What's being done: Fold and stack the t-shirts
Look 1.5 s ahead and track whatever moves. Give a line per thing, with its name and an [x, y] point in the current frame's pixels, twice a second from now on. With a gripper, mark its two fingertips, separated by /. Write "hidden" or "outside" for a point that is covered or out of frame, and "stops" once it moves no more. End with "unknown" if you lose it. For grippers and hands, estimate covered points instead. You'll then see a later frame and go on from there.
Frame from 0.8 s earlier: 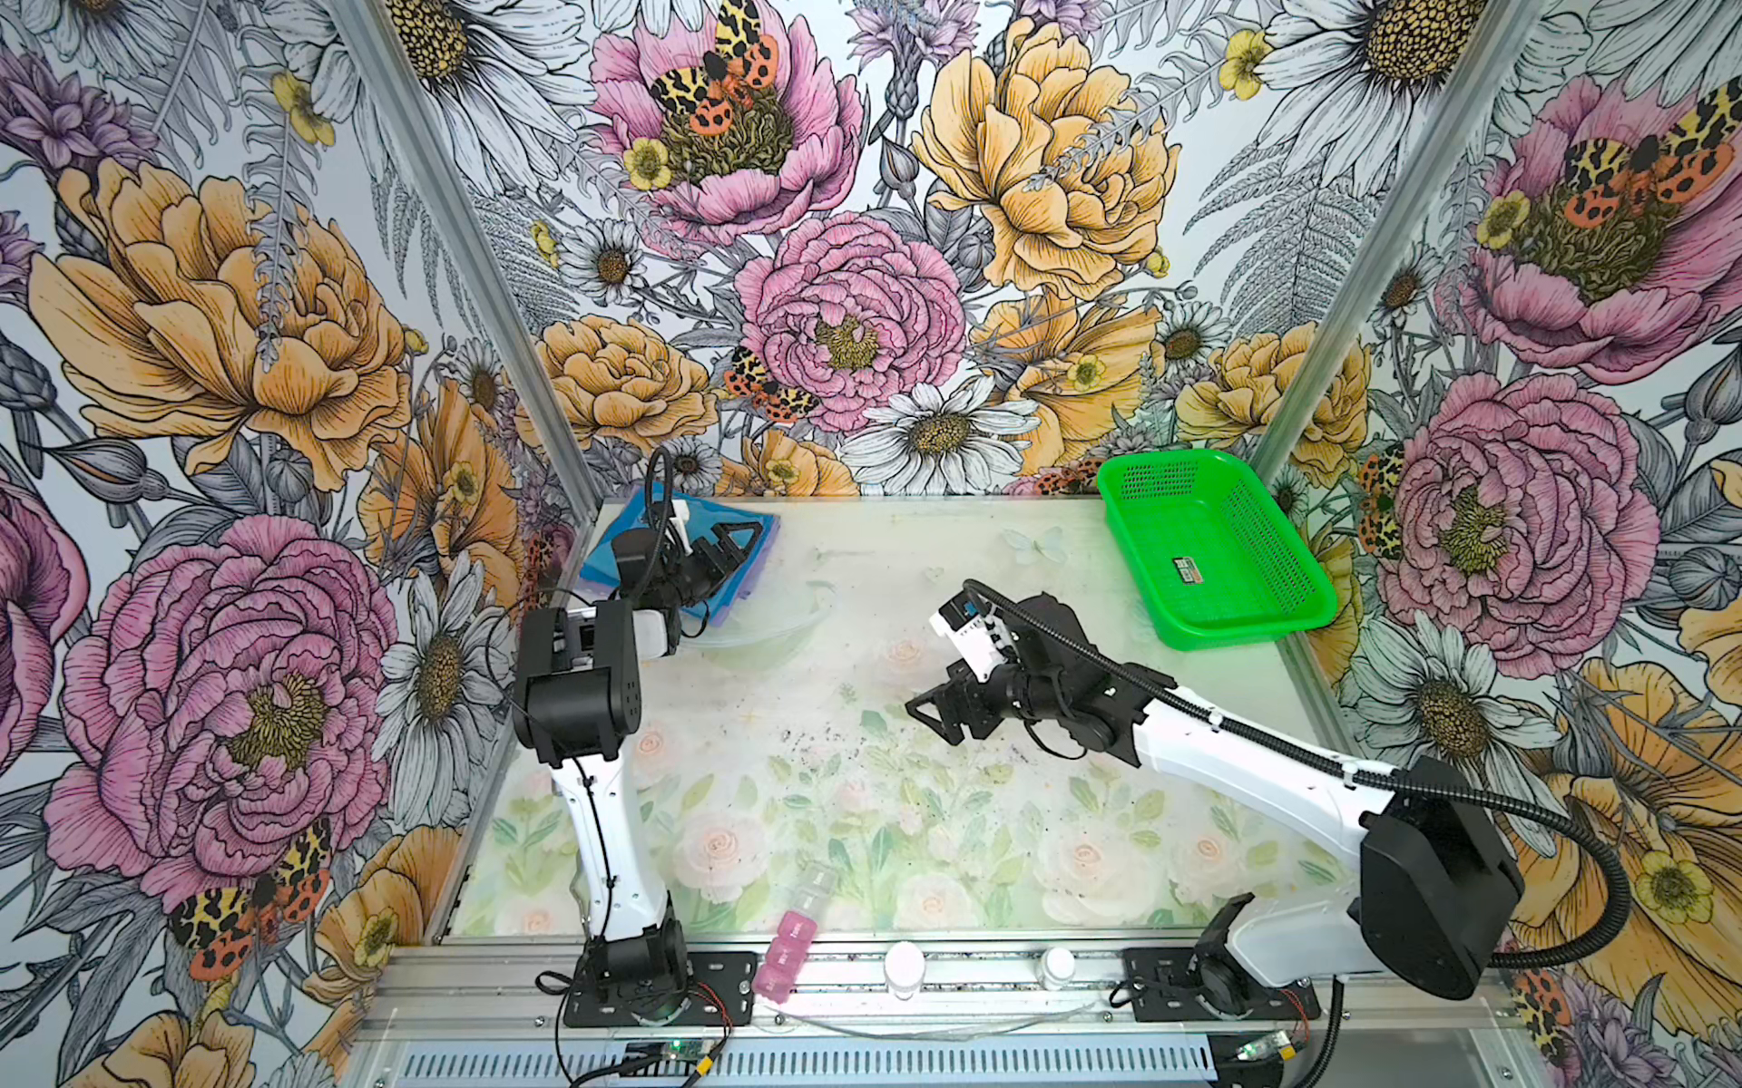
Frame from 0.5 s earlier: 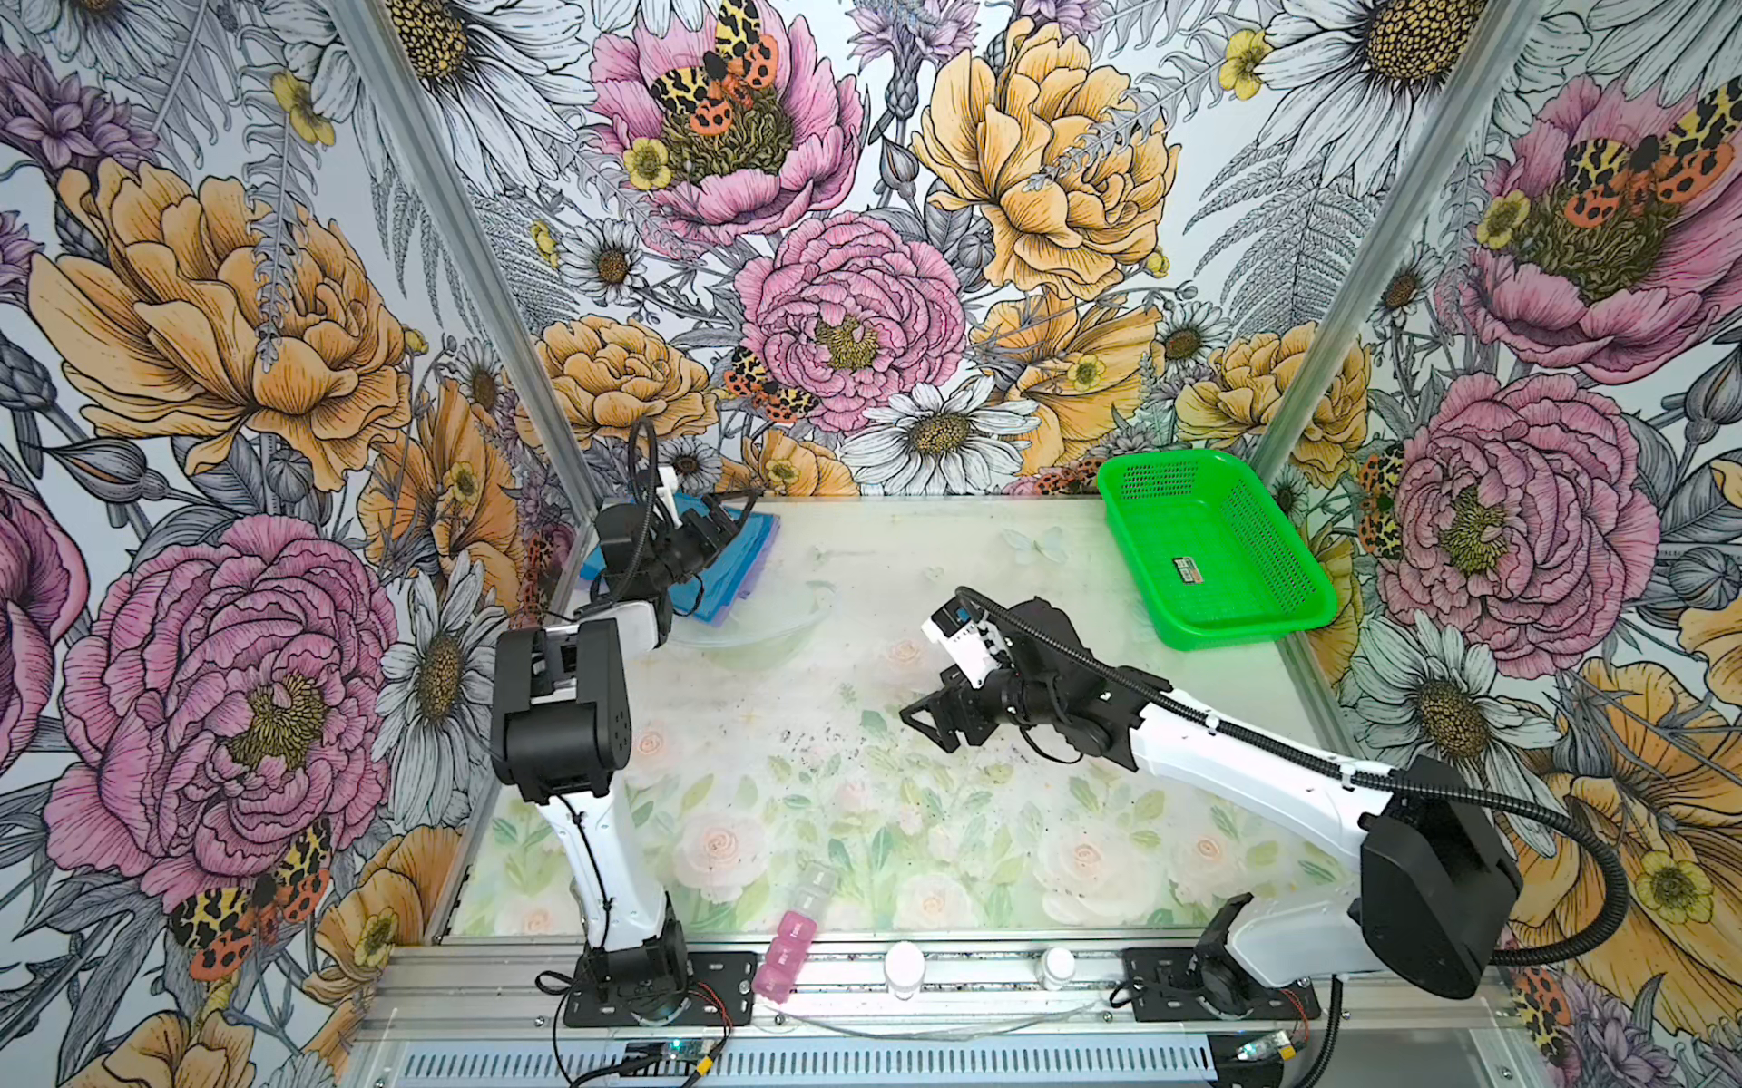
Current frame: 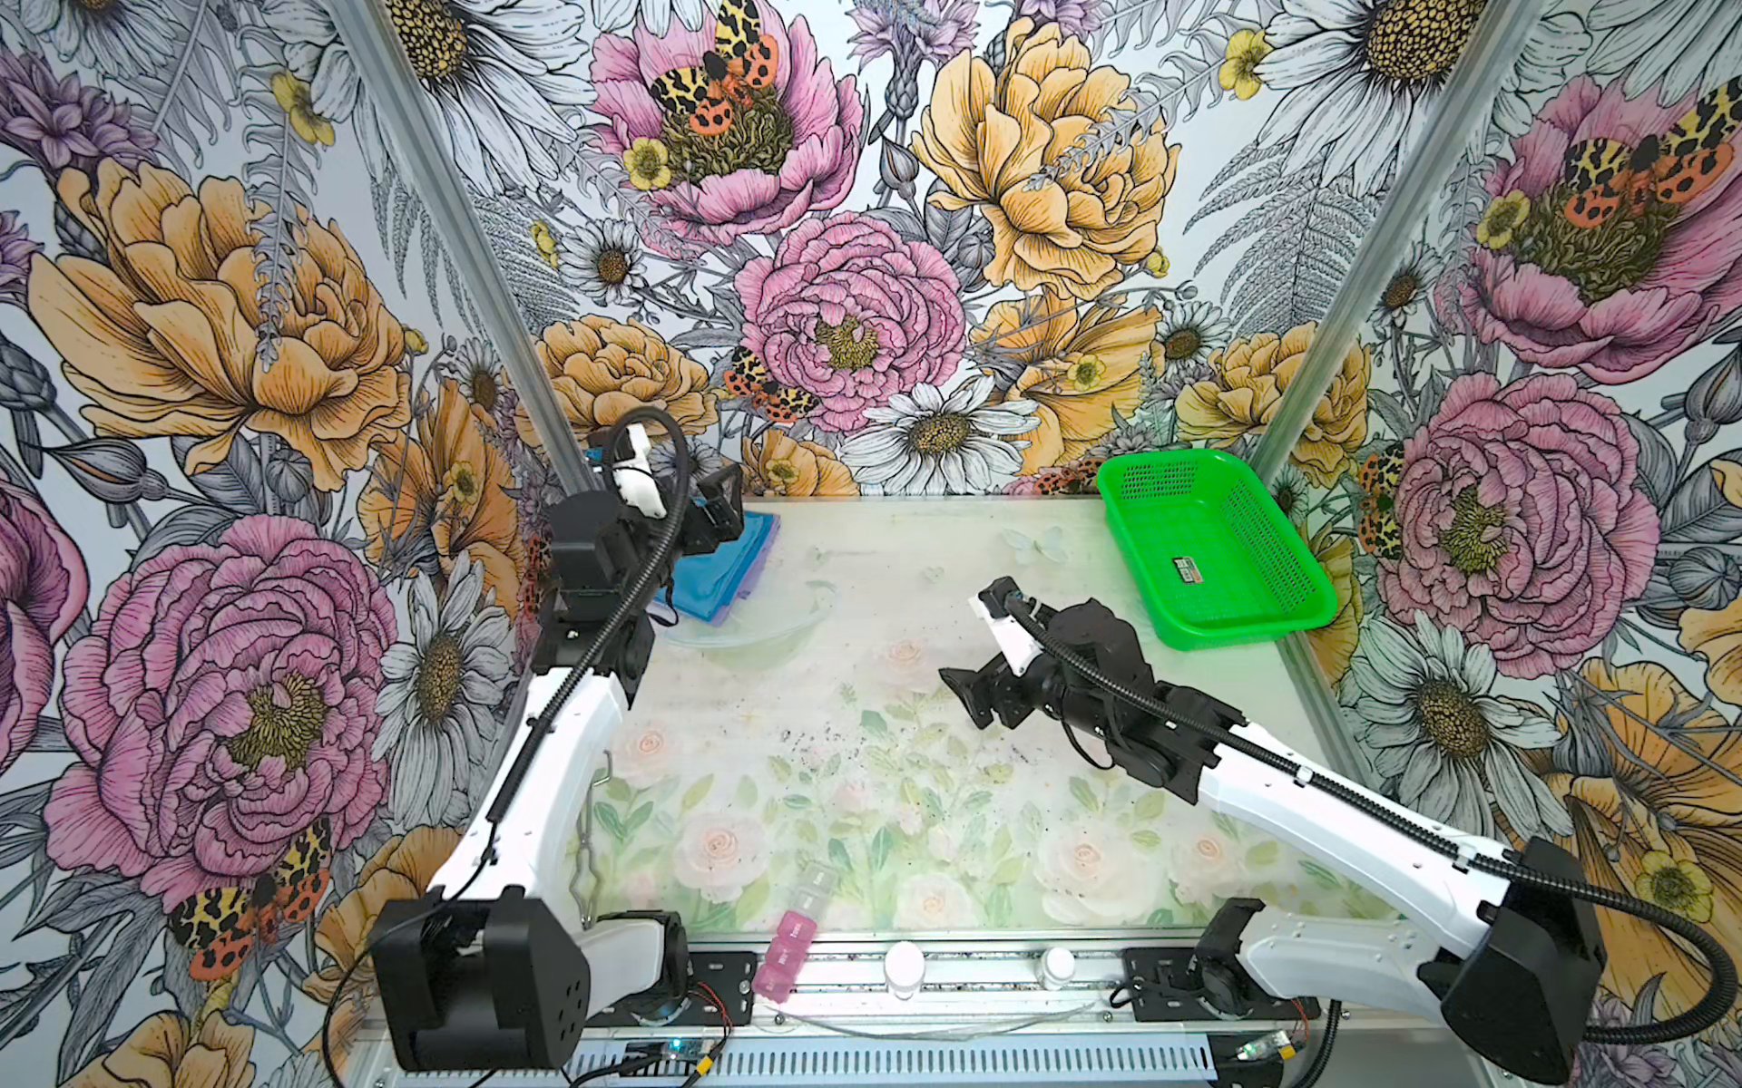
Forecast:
robot's left gripper: [673, 482]/[738, 471] [631, 643]/[704, 627] [618, 640]/[687, 622] [648, 640]/[715, 629]
robot's right gripper: [945, 670]/[998, 627] [1043, 649]/[1114, 620] [1102, 645]/[1174, 635] [1141, 632]/[1214, 637]

